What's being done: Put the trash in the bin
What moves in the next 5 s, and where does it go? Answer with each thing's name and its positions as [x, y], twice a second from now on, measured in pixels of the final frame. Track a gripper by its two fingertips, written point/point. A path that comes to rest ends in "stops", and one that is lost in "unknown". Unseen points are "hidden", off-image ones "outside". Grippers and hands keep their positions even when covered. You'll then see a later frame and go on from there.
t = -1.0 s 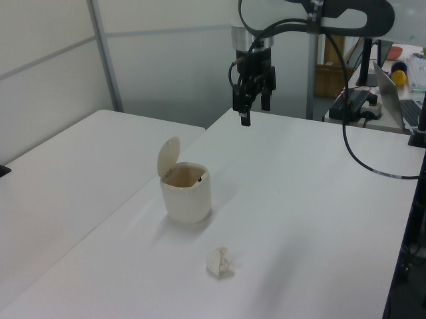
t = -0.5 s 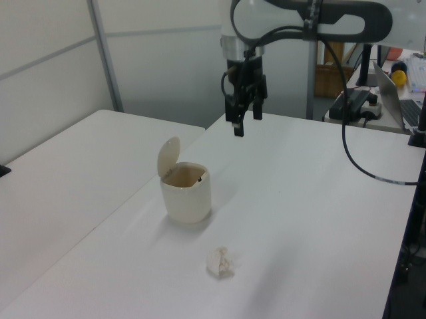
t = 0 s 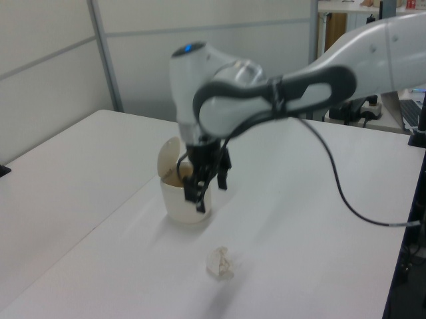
crumpled white paper: [220, 263] [220, 263] [220, 263] [220, 263] [209, 249] [194, 205] [197, 173] hidden hidden hidden hidden
gripper: [224, 187]/[203, 208] [218, 231]/[199, 256] [229, 243]/[211, 270] [231, 251]/[215, 277] [217, 252]/[210, 263] [190, 215]/[188, 217] [196, 173]/[194, 174] [209, 169]/[194, 177] [215, 164]/[189, 177] [240, 147]/[219, 165] [277, 119]/[262, 136]

